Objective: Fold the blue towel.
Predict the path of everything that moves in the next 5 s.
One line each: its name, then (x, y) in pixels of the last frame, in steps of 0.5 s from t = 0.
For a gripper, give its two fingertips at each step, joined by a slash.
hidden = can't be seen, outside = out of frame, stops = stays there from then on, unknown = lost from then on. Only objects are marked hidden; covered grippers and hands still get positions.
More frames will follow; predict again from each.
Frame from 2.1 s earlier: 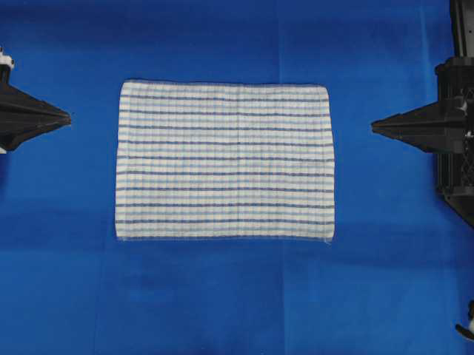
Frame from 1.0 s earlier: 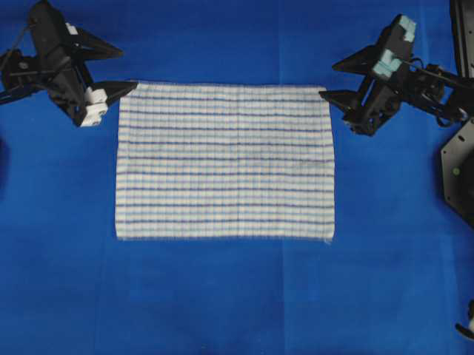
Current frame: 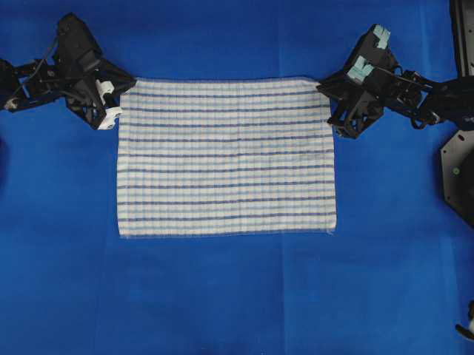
blue-striped white towel: (226, 158) (226, 156) (226, 155) (227, 173) (227, 190) stops
robot's left gripper: (132, 80)/(134, 84) (136, 68)/(138, 73) (139, 85)/(141, 89) (138, 139)/(138, 145) (135, 183)/(135, 189) (132, 199)/(131, 205) (133, 207)/(132, 213) (134, 177)/(127, 219) (133, 141)/(136, 179) (137, 146)/(142, 179) (139, 163)/(140, 167)
robot's right gripper: (319, 88)/(321, 85) (319, 81)/(321, 78) (324, 96)/(325, 94) (336, 138)/(337, 135) (337, 172)/(338, 168) (330, 195)/(330, 192) (327, 220)/(331, 184) (326, 218)/(328, 176) (317, 171)/(328, 134) (309, 172)/(321, 140) (314, 162)/(314, 160)

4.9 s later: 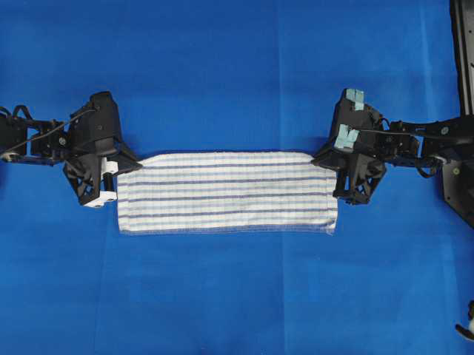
blue-striped white towel: (227, 192) (226, 190) (237, 164) (251, 144) (265, 127) (285, 126) (288, 130) (265, 141) (254, 142) (243, 143) (234, 144)
robot's left gripper: (139, 163)/(139, 166) (145, 162)/(146, 166) (156, 173)/(156, 177) (217, 193)/(217, 196) (269, 204)/(270, 208) (304, 209)/(305, 213) (298, 216)/(299, 220) (258, 218)/(258, 222) (245, 220)/(245, 223) (237, 207)/(245, 239) (200, 201)/(207, 237)
robot's right gripper: (314, 162)/(315, 160) (309, 159)/(310, 157) (307, 123)/(308, 121) (282, 55)/(282, 53) (263, 20)/(264, 18) (279, 21)/(280, 19) (281, 26)/(282, 24) (244, 35)/(245, 34) (228, 39)/(229, 37) (218, 61)/(232, 22) (215, 57)/(227, 18)

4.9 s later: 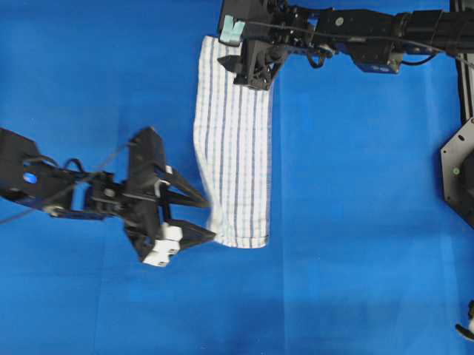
blue-striped white towel: (234, 144) (233, 144) (232, 144) (231, 144) (231, 144) (231, 144) (231, 144) (234, 141) (234, 135) (233, 137) (232, 152)
robot's left gripper: (209, 203)/(217, 239) (173, 169)/(176, 208) (160, 88)/(168, 132) (158, 76)/(166, 120) (189, 21)/(205, 60) (194, 17)/(213, 48) (195, 25)/(213, 55) (210, 45)/(213, 50) (213, 36)/(216, 42) (213, 32)/(215, 37) (213, 84)/(214, 90)
robot's right gripper: (215, 60)/(227, 22) (234, 49)/(248, 8) (273, 75)/(288, 31) (294, 94)/(308, 52) (275, 62)/(294, 27) (261, 57)/(285, 33) (261, 65)/(284, 42) (269, 56)/(272, 54) (268, 53)/(270, 50) (265, 50)/(268, 47) (267, 98)/(269, 95)

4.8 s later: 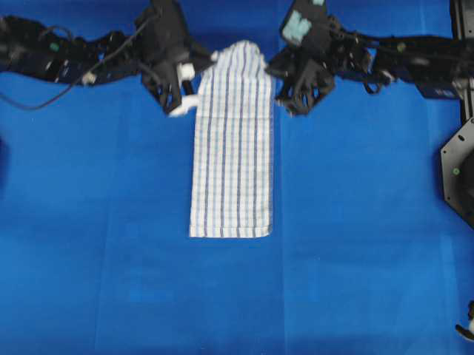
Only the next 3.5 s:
blue-striped white towel: (233, 143) (232, 168) (232, 183) (232, 186) stops
robot's left gripper: (215, 58)/(217, 64) (208, 148)/(209, 154) (204, 194)/(204, 200) (201, 203)/(201, 210) (200, 203)/(199, 224) (193, 191)/(190, 229) (130, 159)/(123, 201) (71, 136)/(63, 177)
robot's right gripper: (265, 71)/(267, 68) (269, 146)/(270, 142) (267, 182)/(268, 178) (263, 196)/(264, 192) (262, 213)/(264, 202) (264, 239)/(266, 195) (316, 196)/(315, 147) (379, 183)/(376, 133)

